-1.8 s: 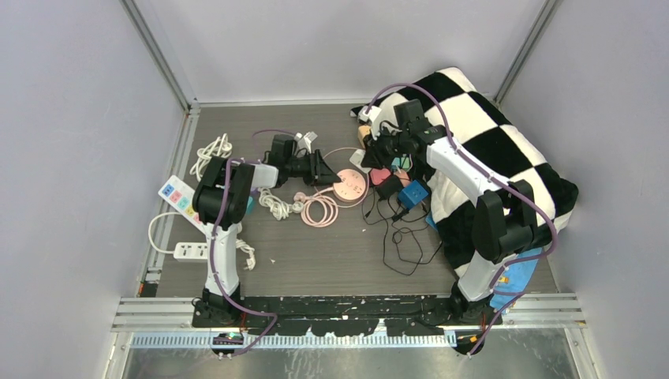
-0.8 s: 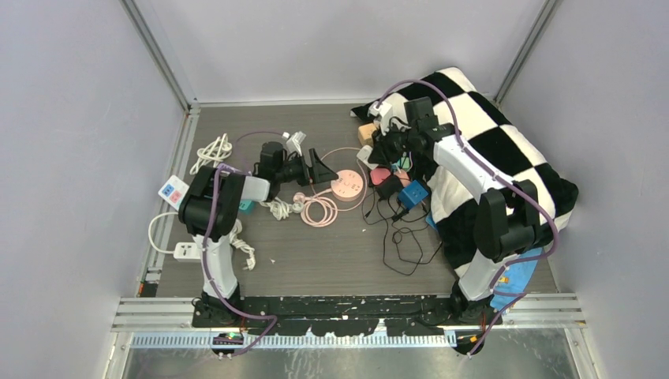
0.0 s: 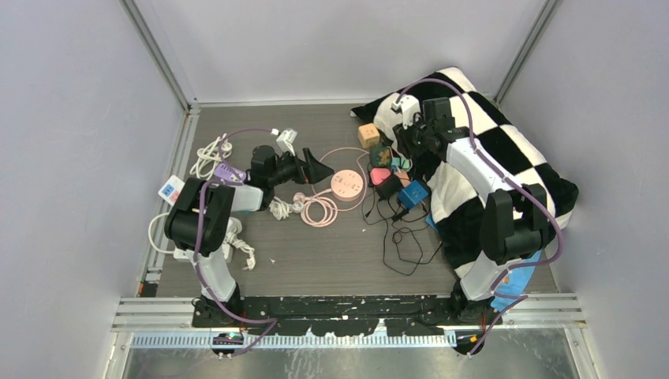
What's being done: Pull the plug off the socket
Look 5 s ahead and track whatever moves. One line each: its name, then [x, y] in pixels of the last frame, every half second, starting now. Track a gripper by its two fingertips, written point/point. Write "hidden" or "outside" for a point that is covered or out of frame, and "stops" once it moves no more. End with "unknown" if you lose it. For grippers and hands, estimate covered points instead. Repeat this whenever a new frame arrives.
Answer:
thin pink cable: [342, 178] [342, 178] [342, 178] [342, 178] [342, 178] [342, 178] [342, 178] [342, 178] [341, 172] [347, 163] [369, 144]
robot's left gripper: [318, 168]/[333, 170] [311, 167]/[329, 171] [307, 164]/[325, 170] [309, 170]/[327, 176] [297, 205]/[321, 212] [287, 216]/[309, 219] [283, 222]/[306, 225] [283, 224]/[305, 226] [284, 224]/[306, 227] [286, 225]/[308, 228] [291, 226]/[312, 229]
robot's right gripper: [398, 151]/[407, 144] [393, 154]/[412, 141] [383, 159]/[399, 144] [379, 178]/[391, 161] [353, 228]/[353, 200] [338, 219]/[340, 206] [338, 214]/[341, 205] [339, 216]/[341, 210] [340, 213]/[340, 213] [356, 175]/[356, 174] [393, 147]/[400, 143]

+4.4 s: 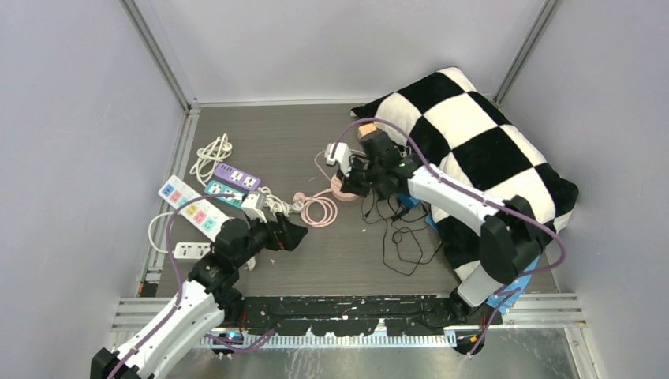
thin pink cable: [341, 168] [363, 149] [363, 157] [353, 182] stops
robot's left gripper: [285, 225]/[307, 228] [290, 227]/[312, 229] [292, 225]/[312, 228] [292, 226]/[313, 228] [298, 220]/[319, 224] [306, 185]/[325, 194] [316, 188]/[325, 197] [318, 190]/[325, 199] [322, 192]/[326, 197] stops
robot's right gripper: [343, 189]/[343, 189] [389, 154]/[391, 153] [392, 144]/[412, 136] [379, 157]/[397, 145] [360, 194]/[367, 182] [358, 193]/[365, 181] [363, 190]/[370, 179] stops

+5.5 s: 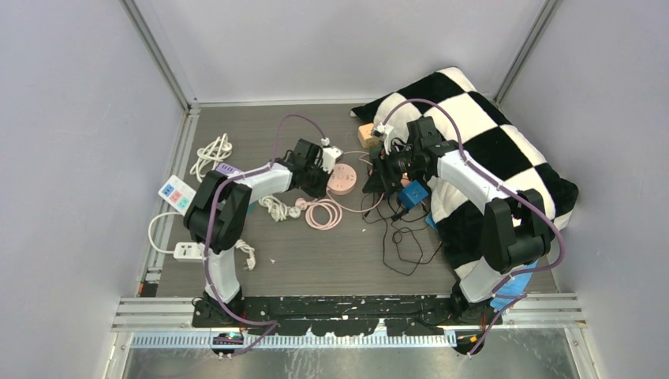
round pink power socket: [341, 179] [343, 191] [340, 198] [339, 200] [332, 195] [317, 182] [276, 149] [245, 134] stops
thin pink cable: [353, 181] [355, 188] [355, 190] [355, 192] [364, 184] [382, 165] [387, 164] [363, 182] [360, 194] stops
robot's left gripper: [324, 194]/[325, 194] [325, 205]/[326, 205] [325, 211]/[326, 211] [325, 212]/[326, 212] [323, 218]/[324, 218] [311, 209]/[312, 209] [273, 168]/[274, 168] [251, 149]/[252, 149] [254, 151]/[257, 147] [241, 145]/[254, 130] [257, 124]/[280, 113]
robot's right gripper: [364, 190]/[371, 180] [362, 192]/[368, 182] [351, 225]/[352, 212] [349, 232]/[350, 221] [350, 212]/[350, 211] [391, 161]/[392, 160] [383, 161]/[404, 153] [378, 163]/[399, 151] [376, 166]/[395, 153] [375, 169]/[394, 156] [385, 169]/[404, 154]

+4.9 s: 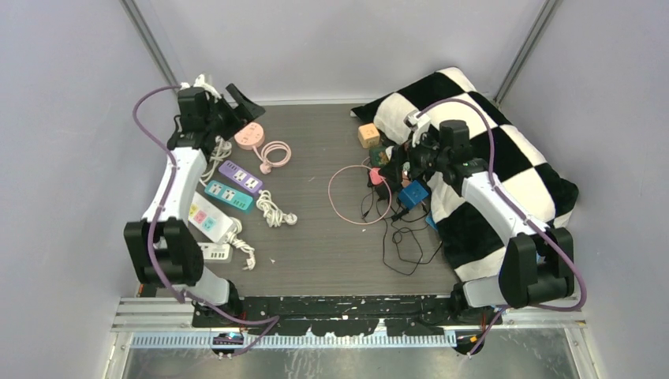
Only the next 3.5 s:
robot's left gripper: [247, 125]/[265, 110] [260, 145]/[286, 149] [262, 179]/[287, 187] [263, 182]/[288, 192] [264, 184]/[289, 195] [264, 183]/[289, 195] [255, 187]/[284, 196] [257, 191]/[285, 200]
robot's right gripper: [380, 172]/[398, 157] [407, 167]/[429, 147] [419, 172]/[447, 154] [425, 171]/[453, 158] [432, 168]/[464, 159] [436, 167]/[468, 160] [440, 164]/[472, 160] [443, 163]/[475, 160]

